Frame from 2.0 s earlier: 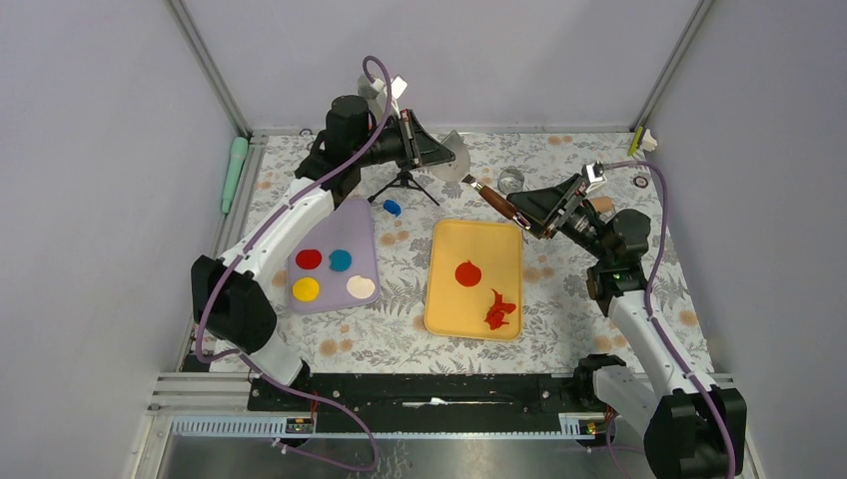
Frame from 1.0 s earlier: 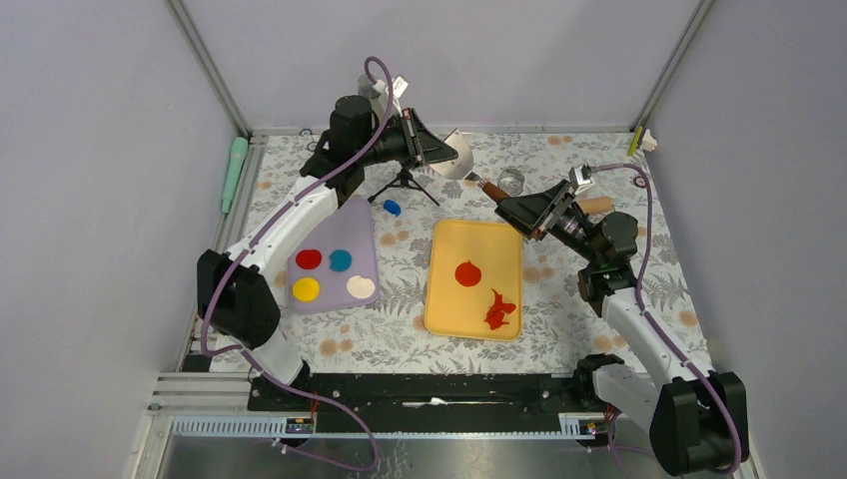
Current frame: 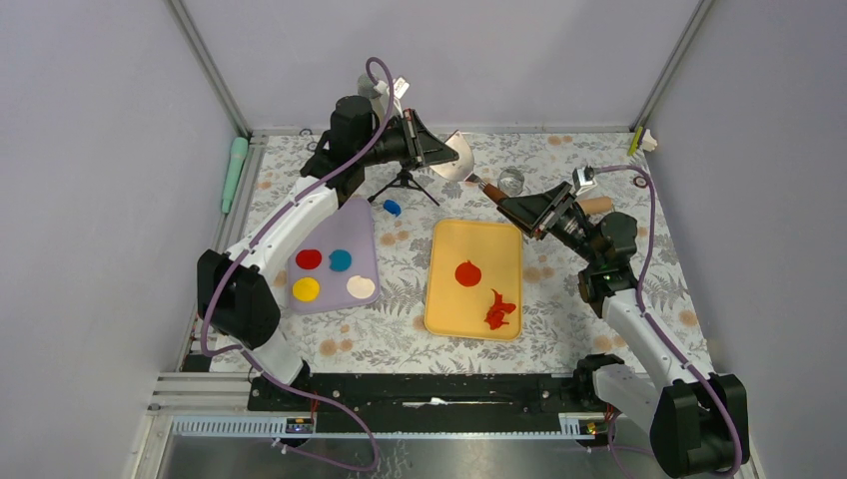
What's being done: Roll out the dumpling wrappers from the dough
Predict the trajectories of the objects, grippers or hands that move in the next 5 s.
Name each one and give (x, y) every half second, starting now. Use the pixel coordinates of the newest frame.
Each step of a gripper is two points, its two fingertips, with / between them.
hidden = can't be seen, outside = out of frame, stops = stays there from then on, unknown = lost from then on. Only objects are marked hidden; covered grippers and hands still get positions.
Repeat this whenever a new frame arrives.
metal scraper with wooden handle: (478, 181) (477, 184) (476, 184) (479, 188) (506, 224) (528, 255) (525, 264) (517, 275) (512, 280) stops
robot's left gripper: (457, 153)/(457, 153) (456, 157)/(457, 157) (456, 157)/(457, 157) (456, 158)/(456, 157) (419, 171)/(443, 163) (402, 241)/(432, 238) (411, 259)/(440, 258) (417, 263)/(444, 261) stops
robot's right gripper: (500, 199)/(499, 204) (499, 200)/(499, 205) (498, 200)/(498, 204) (497, 200)/(497, 204) (526, 184)/(530, 189) (543, 250)/(551, 256) (542, 259)/(550, 263) (531, 275)/(539, 279) (528, 273)/(536, 277) stops

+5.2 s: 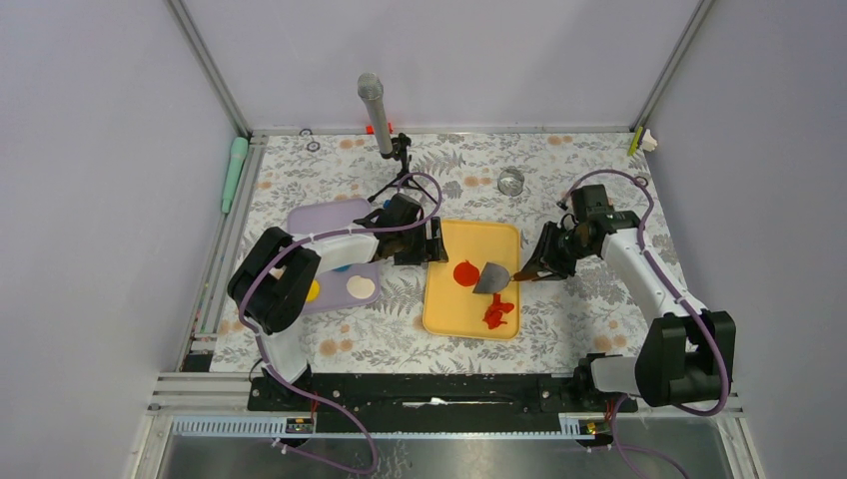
metal scraper with wooden handle: (510, 278) (511, 278) (510, 278) (504, 278) (507, 281) (506, 282) (504, 282) (499, 283) (495, 287) (500, 281) (508, 271)
robot's right gripper: (524, 273)/(532, 277) (524, 273)/(532, 277) (523, 273)/(532, 277) (519, 275)/(527, 279) (522, 277)/(531, 281) (515, 280)/(522, 286) (519, 278)/(527, 283) (513, 280)/(520, 286) (513, 290)/(520, 296) (513, 285)/(521, 291) (520, 267)/(529, 270)

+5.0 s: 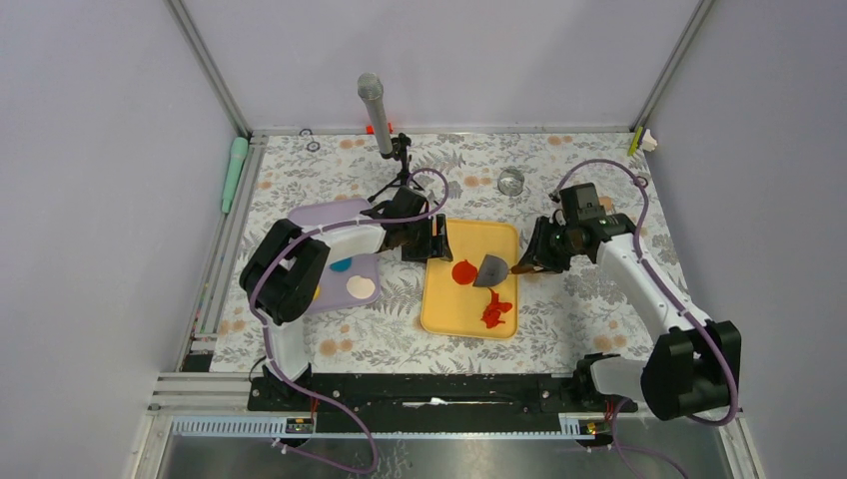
metal scraper with wooden handle: (508, 271) (508, 272) (508, 275) (512, 272) (516, 268) (514, 265) (507, 259) (507, 256) (515, 253) (518, 252) (512, 255)
robot's right gripper: (520, 267)/(529, 270) (519, 260)/(527, 262) (522, 266)/(531, 268) (528, 261)/(537, 263) (530, 258)/(540, 260) (531, 260)/(541, 261) (519, 253)/(528, 255) (520, 250)/(530, 252) (530, 246)/(540, 246) stops

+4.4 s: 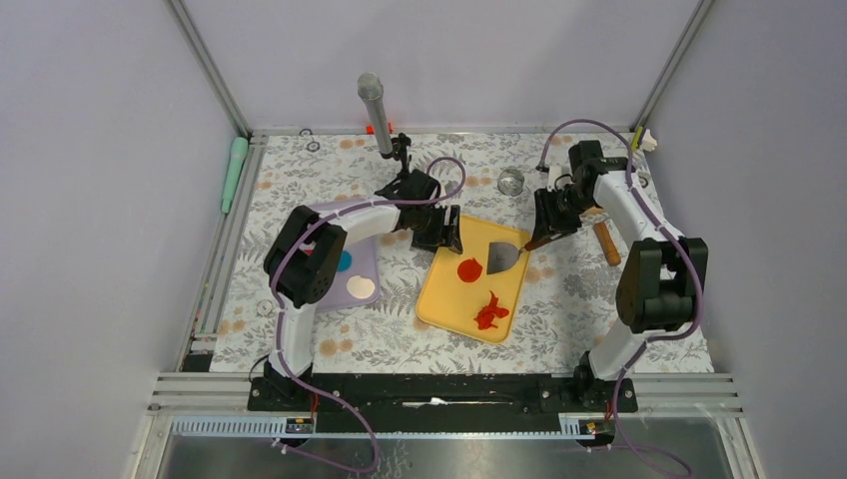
metal scraper with wooden handle: (520, 251) (514, 254) (507, 257) (507, 258) (507, 259) (510, 259) (513, 259) (512, 260) (511, 262) (519, 265) (545, 258)
yellow tray: (472, 278) (472, 278) (472, 278) (473, 279) (474, 279) (474, 279) (474, 279) (475, 279) (476, 279) (478, 279) (501, 269)
red dough disc: (468, 270) (468, 270) (468, 270) (469, 270) (470, 270) (470, 270) (470, 270) (472, 270) (474, 270) (475, 270) (499, 260)
red dough scraps: (491, 312) (487, 313) (483, 314) (474, 314) (467, 315) (467, 315) (467, 315) (462, 314) (455, 313) (455, 312) (480, 301)
robot's left gripper: (439, 251)/(461, 251) (435, 251)/(458, 252) (443, 244)/(466, 245) (452, 239)/(474, 240) (460, 235)/(482, 236) (457, 237)/(479, 239) (458, 237)/(480, 238) (470, 233)/(491, 234) (480, 233)/(502, 235) (476, 227)/(498, 229) (462, 222)/(487, 229)
robot's right gripper: (534, 242)/(544, 242) (533, 242)/(541, 240) (526, 249)/(533, 247) (526, 251)/(533, 249) (526, 254)/(534, 252) (531, 259)/(540, 257) (533, 257)/(541, 255) (527, 257)/(536, 255) (528, 260)/(537, 258) (538, 269)/(547, 266) (558, 261)/(569, 256)

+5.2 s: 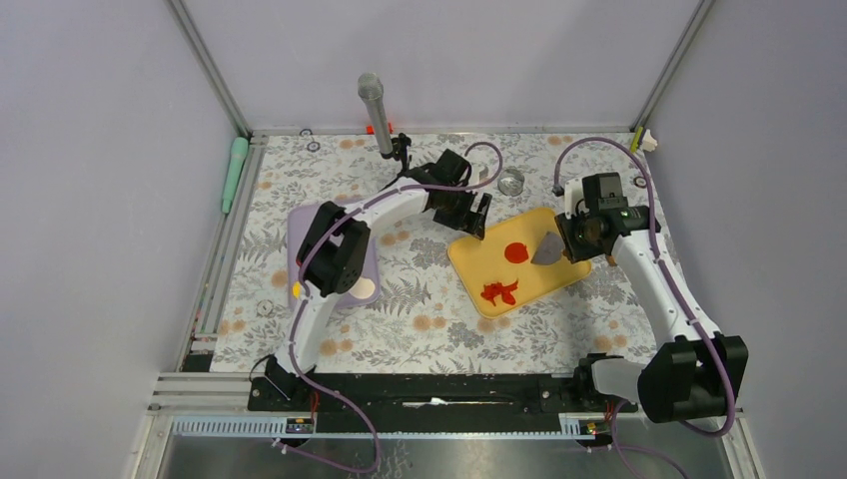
metal scraper with wooden handle: (560, 250) (565, 250) (571, 242) (551, 251) (533, 263) (525, 269) (519, 268) (508, 262) (497, 254) (491, 245) (493, 232)
yellow tray: (519, 261) (519, 261) (515, 262) (502, 267) (492, 270) stops
red dough disc: (516, 253) (516, 253) (512, 254) (497, 260) (487, 263) stops
metal ring cutter: (511, 181) (511, 181) (504, 174) (482, 150) (467, 134) stops
robot's left gripper: (458, 228)/(483, 236) (470, 226)/(490, 234) (469, 245)/(470, 246) (449, 266)/(450, 266) (432, 274)/(450, 276) (429, 262)/(446, 262) (431, 261)/(449, 260) (427, 230)/(449, 223) (446, 238)/(461, 220) (461, 249)/(470, 236) (467, 228)/(467, 227)
robot's right gripper: (569, 256)/(581, 252) (571, 257)/(582, 253) (583, 225)/(596, 224) (560, 236)/(571, 237) (544, 259)/(554, 260) (536, 267)/(546, 267) (531, 272)/(541, 272) (531, 253)/(541, 250) (515, 254)/(523, 249) (510, 247)/(518, 241) (514, 238)/(522, 234)

